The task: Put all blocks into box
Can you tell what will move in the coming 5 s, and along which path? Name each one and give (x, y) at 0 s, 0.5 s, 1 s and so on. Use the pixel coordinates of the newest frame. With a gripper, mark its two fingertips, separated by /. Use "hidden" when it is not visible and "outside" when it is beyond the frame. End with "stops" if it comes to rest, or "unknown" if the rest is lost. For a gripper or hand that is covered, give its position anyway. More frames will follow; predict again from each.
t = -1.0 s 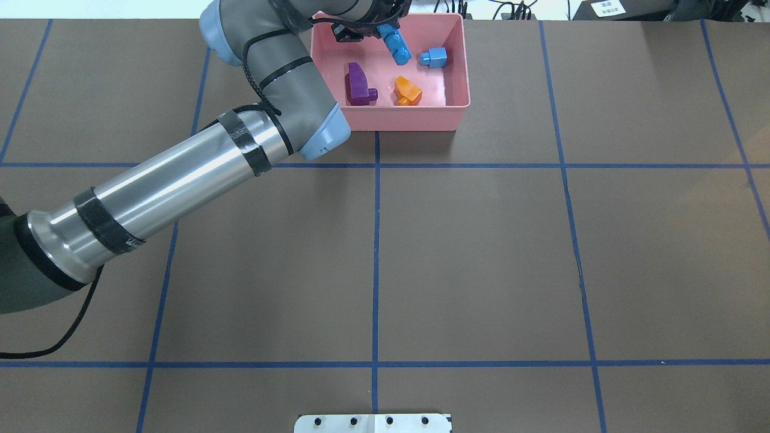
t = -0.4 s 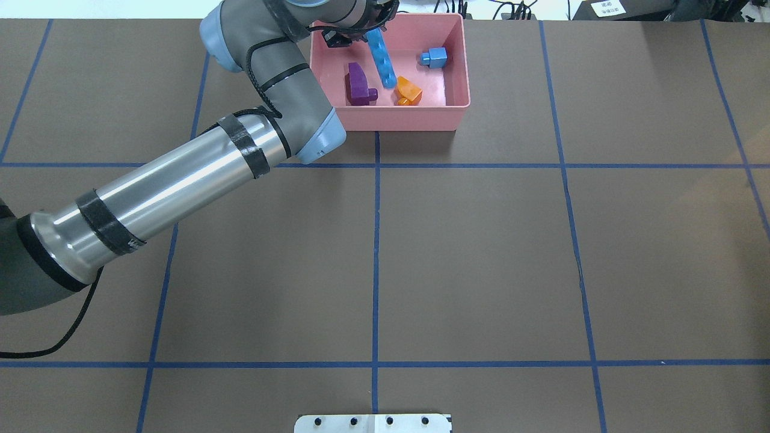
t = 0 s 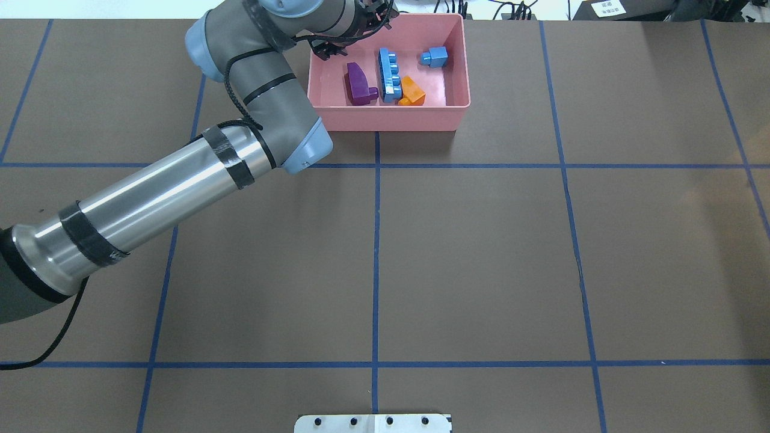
green block: hidden hidden (669, 20) (597, 24) (497, 28) (450, 32) (432, 43) (414, 54) (403, 61) stops
robot's left gripper: (351, 53)/(386, 31) (302, 59)/(341, 35) (204, 77)/(245, 60) (113, 87)/(160, 81) (40, 94)/(92, 97) outside/(36, 114) outside/(7, 135) outside outside outside outside
robot's right gripper: outside outside (729, 33)/(750, 29) (570, 23)/(589, 20) (478, 26)/(495, 24) (433, 25)/(451, 24) (429, 19)/(472, 18) (523, 17)/(573, 13) (638, 66)/(685, 59) (703, 106)/(752, 98) (746, 121)/outside

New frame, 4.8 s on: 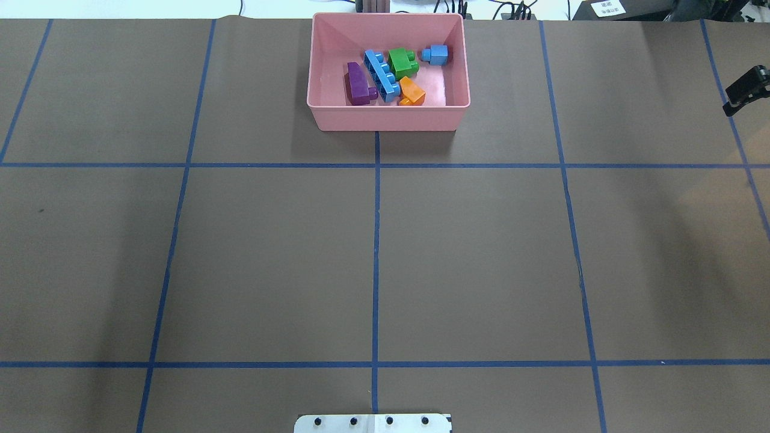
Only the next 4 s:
robot's right gripper: (727, 115)/outside outside outside outside outside outside stops

